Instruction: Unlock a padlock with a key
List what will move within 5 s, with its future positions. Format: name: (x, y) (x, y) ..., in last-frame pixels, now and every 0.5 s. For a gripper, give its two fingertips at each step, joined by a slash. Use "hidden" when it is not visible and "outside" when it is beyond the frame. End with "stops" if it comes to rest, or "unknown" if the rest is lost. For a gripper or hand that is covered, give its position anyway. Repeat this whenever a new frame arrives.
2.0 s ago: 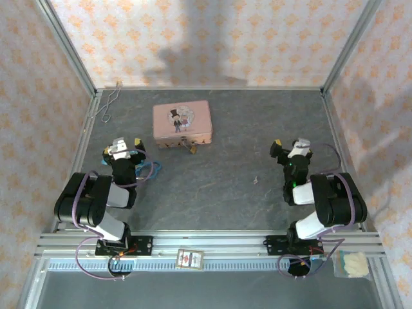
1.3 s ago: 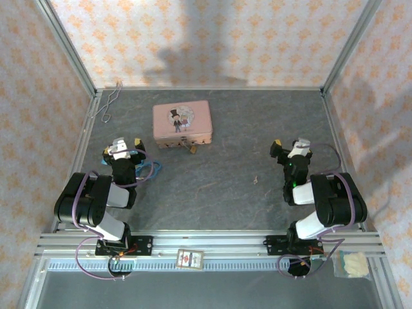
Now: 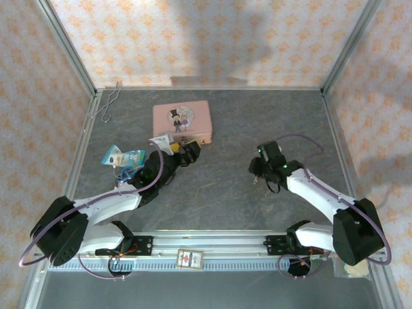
small silver key: (256, 180) hidden hidden hidden hidden hidden hidden hidden hidden (215, 156) (216, 156)
robot's left gripper: (181, 142)/(198, 141) (189, 144)/(206, 142) (186, 142)/(203, 139) (184, 140)/(201, 138) (182, 140)/(199, 137) (183, 141)/(199, 138) (201, 150)/(208, 141) (215, 157)/(215, 143) (221, 155)/(218, 140) (221, 152)/(217, 139) (218, 150)/(217, 142)
robot's right gripper: (251, 167)/(260, 168) (251, 186)/(257, 187) (251, 185)/(258, 186) (252, 184)/(258, 185) (255, 182)/(256, 182) (247, 163)/(247, 163) (224, 155)/(224, 155) (215, 155)/(215, 155) (211, 155)/(211, 155) (213, 159)/(213, 159) (215, 160)/(215, 160)

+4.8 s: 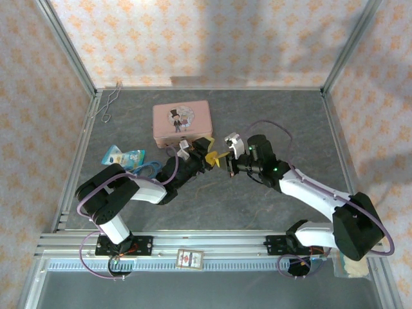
small silver key: (216, 156) (216, 155) (214, 146) (214, 149) (214, 151) (214, 152) (212, 153) (212, 151) (214, 151) (216, 153) (218, 156)
robot's left gripper: (219, 151)/(216, 140) (218, 146)/(218, 146) (215, 133)/(215, 133) (216, 139)/(216, 140) (218, 140)/(218, 140) (219, 141)/(219, 141) (201, 134)/(204, 135) (176, 147)/(188, 139) (187, 157)/(199, 151) (191, 146)/(200, 142) (198, 143)/(198, 142)
robot's right gripper: (215, 160)/(215, 160) (215, 160)/(215, 160) (220, 156)/(226, 150) (223, 153)/(224, 149) (217, 156)/(217, 153) (214, 155)/(214, 154) (212, 156)/(212, 156) (213, 153)/(213, 153) (215, 155)/(215, 155) (217, 156)/(217, 156) (221, 157)/(221, 157)

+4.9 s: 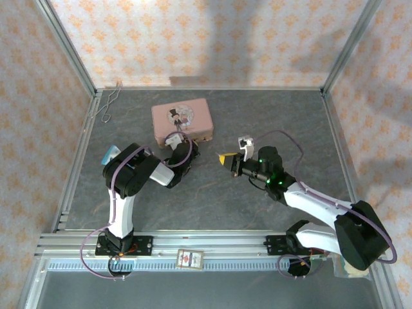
pink tin box: (182, 122) (189, 123) (196, 124) (199, 127) (203, 130) (207, 130) (211, 131) stops
small silver key: (219, 155) (217, 160) (215, 165) (218, 160) (220, 158) (222, 157) (224, 157) (225, 156) (226, 154) stops
robot's left gripper: (197, 142)/(197, 142) (204, 151)/(204, 151) (208, 146)/(208, 145) (209, 148)/(209, 148) (206, 150)/(206, 150) (209, 147)/(209, 147) (202, 154)/(210, 154) (199, 156)/(208, 153) (202, 154)/(210, 151) (214, 153)/(215, 152) (214, 160)/(215, 160)
robot's right gripper: (220, 158)/(220, 158) (221, 160)/(221, 160) (215, 168)/(215, 168) (219, 161)/(219, 161) (220, 161)/(220, 161) (222, 162)/(222, 162) (224, 158)/(224, 158) (224, 157)/(224, 157) (226, 156)/(226, 156) stops

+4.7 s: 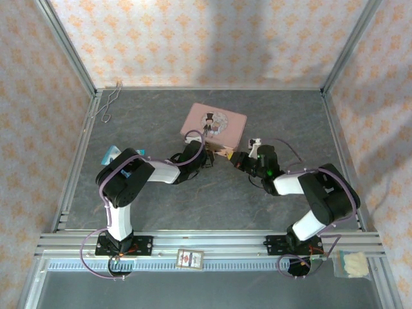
pink tin box: (213, 129) (211, 130) (209, 131) (207, 131) (207, 128) (206, 125) (208, 123) (212, 121) stops
robot's left gripper: (214, 155)/(216, 155) (214, 160)/(215, 160) (199, 165)/(210, 167) (205, 158)/(216, 158) (212, 157)/(216, 157) (216, 155)/(217, 155) (220, 147)/(220, 147) (223, 148)/(223, 147) stops

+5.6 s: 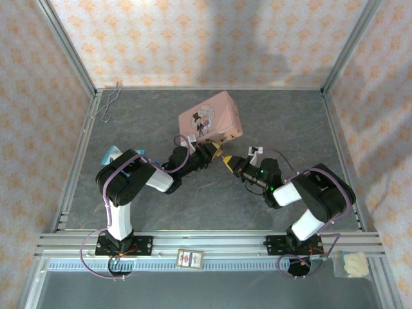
pink tin box: (211, 121) (212, 120) (211, 124) (210, 129) (212, 129) (211, 129) (212, 132) stops
small silver key: (223, 158) (222, 155) (221, 152) (219, 150) (219, 150) (219, 152) (222, 157) (222, 159) (223, 161) (223, 159) (224, 157)
robot's right gripper: (223, 160)/(223, 160) (221, 158)/(221, 158) (219, 156)/(219, 156) (217, 152)/(217, 152) (217, 151)/(217, 151) (216, 153)/(216, 153) (223, 155)/(225, 158) (225, 160)/(228, 163) (223, 163)/(223, 164) (222, 162)/(222, 162) (221, 160)/(221, 160)

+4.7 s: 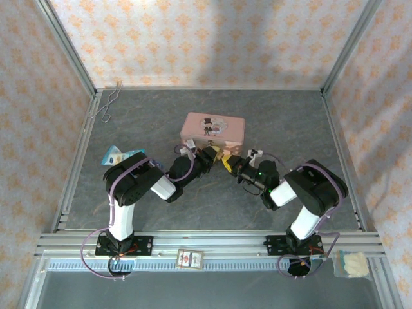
brass padlock: (218, 153) (219, 150) (220, 148) (217, 156) (216, 163) (215, 168) (214, 168) hidden hidden hidden hidden
small silver key: (223, 158) (224, 156) (226, 154) (222, 162) (220, 169) (218, 174) (217, 174) hidden hidden hidden hidden
robot's left gripper: (222, 150)/(222, 150) (223, 148)/(223, 148) (224, 145)/(224, 145) (220, 151)/(221, 151) (219, 161)/(219, 160) (216, 164)/(221, 160) (198, 156)/(204, 149) (187, 150)/(192, 143) (184, 153)/(189, 146) (183, 154)/(188, 147) (181, 153)/(186, 146)
robot's right gripper: (221, 160)/(221, 160) (223, 156)/(223, 157) (224, 153)/(224, 154) (224, 152)/(227, 158) (227, 153)/(235, 155) (227, 155)/(236, 155) (214, 159)/(224, 155) (201, 172)/(210, 166) (209, 173)/(216, 168) (208, 172)/(213, 168) (213, 167)/(213, 167)

